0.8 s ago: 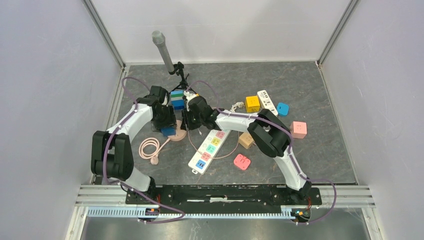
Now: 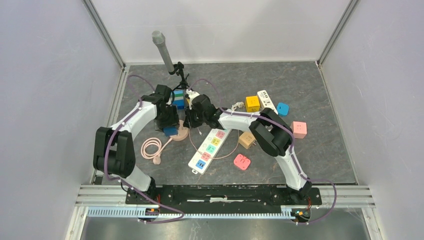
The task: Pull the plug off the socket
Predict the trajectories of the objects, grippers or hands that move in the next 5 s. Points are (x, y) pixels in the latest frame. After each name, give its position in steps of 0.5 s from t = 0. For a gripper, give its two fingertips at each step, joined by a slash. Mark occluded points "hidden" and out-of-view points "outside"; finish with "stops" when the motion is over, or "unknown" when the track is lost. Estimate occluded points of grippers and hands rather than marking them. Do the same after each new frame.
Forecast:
blue cube plug: (171, 129) (171, 129) (170, 129) (171, 129) (169, 131) (170, 131) (168, 131) (167, 130) (169, 118) stops
robot's left gripper: (166, 131)/(179, 128) (166, 131)/(178, 128) (166, 131)/(178, 128) (166, 131)/(179, 128) (165, 133)/(176, 129) (165, 133)/(177, 130) (164, 133)/(176, 130) (163, 132)/(175, 128) (166, 119)/(177, 114) (156, 119)/(168, 113) (164, 120)/(174, 114)
robot's right gripper: (185, 126)/(187, 125) (184, 126)/(187, 125) (183, 127)/(187, 125) (183, 127)/(187, 125) (183, 128)/(186, 126) (183, 129)/(186, 127) (182, 129)/(185, 127) (182, 130)/(185, 128) (181, 129)/(184, 127) (184, 129)/(188, 127) (195, 115)/(202, 110)

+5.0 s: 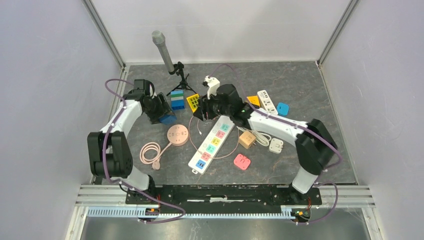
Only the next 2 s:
robot's left gripper: (164, 120)/(173, 114) (163, 121)/(172, 113) (150, 123)/(164, 112) (143, 110)/(159, 100) (119, 112)/(138, 101)
robot's right gripper: (194, 114)/(201, 110) (211, 127)/(218, 123) (222, 122)/(232, 118) (267, 110)/(284, 111) (358, 105)/(385, 122)

